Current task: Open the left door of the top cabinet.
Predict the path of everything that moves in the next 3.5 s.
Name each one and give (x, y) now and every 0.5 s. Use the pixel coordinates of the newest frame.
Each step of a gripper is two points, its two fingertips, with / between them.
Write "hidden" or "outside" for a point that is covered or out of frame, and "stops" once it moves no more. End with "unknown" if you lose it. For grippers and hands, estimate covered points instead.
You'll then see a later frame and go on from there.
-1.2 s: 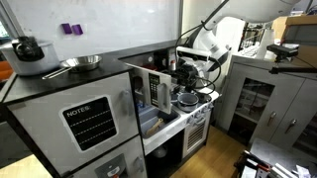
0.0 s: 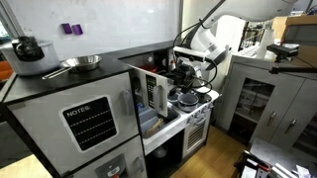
gripper: (170, 95)/(152, 85) (177, 98)/(160, 89) (191, 95)/(174, 86) (211, 92)/(189, 84) (235, 88)/(211, 84) (247, 83)/(224, 81) (247, 83)/(224, 82) (246, 77)/(225, 78)

